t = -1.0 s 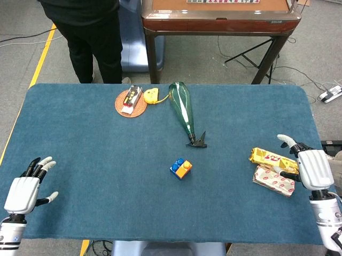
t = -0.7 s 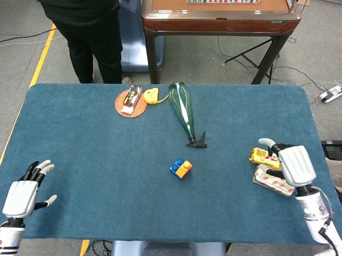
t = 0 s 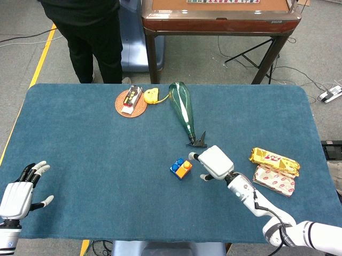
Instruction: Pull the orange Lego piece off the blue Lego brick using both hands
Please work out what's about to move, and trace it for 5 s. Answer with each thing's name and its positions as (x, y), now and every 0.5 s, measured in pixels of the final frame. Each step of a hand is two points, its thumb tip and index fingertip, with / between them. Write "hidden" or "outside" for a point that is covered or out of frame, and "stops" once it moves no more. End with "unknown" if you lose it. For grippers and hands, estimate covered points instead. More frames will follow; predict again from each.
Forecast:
blue Lego brick: (180, 168) (180, 168) (180, 168) (181, 170) (179, 167) (170, 159) (160, 149) (152, 146) (146, 146) (137, 146) (132, 146)
orange Lego piece: (184, 169) (184, 169) (184, 169) (187, 172) (185, 170) (178, 163) (169, 153) (161, 149) (155, 149) (145, 149) (141, 149)
left robot hand: (53, 197)/(49, 166) (53, 197)/(50, 166) (55, 197)/(51, 167) (56, 198)/(52, 169) (57, 197)/(54, 167) (71, 187)/(66, 155) (102, 176)/(97, 142) (126, 170)/(121, 136) (136, 162)/(126, 126) (137, 159)/(125, 124) (136, 156)/(123, 123)
right robot hand: (201, 176)/(190, 158) (192, 174)/(181, 157) (191, 175)/(182, 160) (191, 176)/(185, 164) (190, 175)/(184, 163) (182, 168)/(178, 155) (172, 159)/(170, 145) (164, 155)/(163, 141) (157, 154)/(157, 141) (148, 155)/(148, 141) (142, 155)/(144, 141)

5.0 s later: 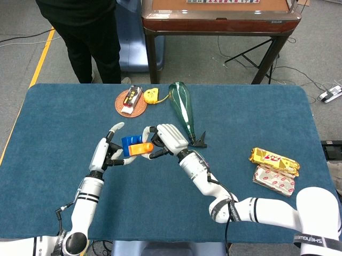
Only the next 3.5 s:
blue Lego brick: (132, 146) (132, 147) (131, 148) (131, 149) (131, 158) (139, 166) (149, 156) (153, 152)
orange Lego piece: (141, 149) (141, 150) (142, 150) (143, 149) (153, 149) (172, 159) (157, 179) (151, 187)
left robot hand: (136, 156)/(123, 123) (136, 157)/(129, 134) (136, 158)/(129, 137) (135, 158)/(128, 139) (134, 167)/(128, 148) (129, 171)/(123, 139) (96, 167)/(86, 132) (57, 172)/(45, 136)
right robot hand: (142, 155)/(144, 141) (142, 155)/(144, 142) (143, 155)/(145, 142) (144, 155)/(146, 142) (154, 155)/(157, 142) (176, 160)/(167, 135) (200, 158)/(190, 134) (237, 161)/(231, 135)

